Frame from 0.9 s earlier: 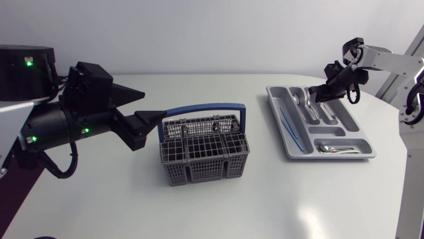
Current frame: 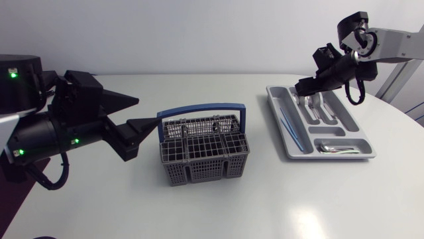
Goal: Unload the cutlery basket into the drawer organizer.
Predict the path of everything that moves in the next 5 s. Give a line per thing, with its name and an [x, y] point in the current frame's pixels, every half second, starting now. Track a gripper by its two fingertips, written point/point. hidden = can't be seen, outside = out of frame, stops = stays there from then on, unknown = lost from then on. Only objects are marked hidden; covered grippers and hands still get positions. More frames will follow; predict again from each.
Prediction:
grey cutlery basket with blue handle: [204, 146] [204, 146] [204, 146] [207, 139] stops
robot's left gripper: [140, 106]/[163, 127] [143, 126]/[163, 146] [156, 136]/[172, 155] [162, 128]/[178, 146] [164, 123]/[180, 141] [156, 113]/[174, 132] [142, 110]/[162, 131] [137, 127]/[158, 150] [98, 111]/[129, 136] [71, 111]/[108, 133] [59, 122]/[98, 138]
robot's right gripper: [297, 96]/[312, 93] [269, 119]/[283, 112] [255, 134]/[269, 126] [253, 141]/[266, 133] [248, 141]/[262, 133] [252, 131]/[267, 121] [257, 130]/[273, 120] [262, 136]/[281, 125] [293, 127]/[322, 112] [321, 127]/[358, 114] [330, 138]/[369, 126]

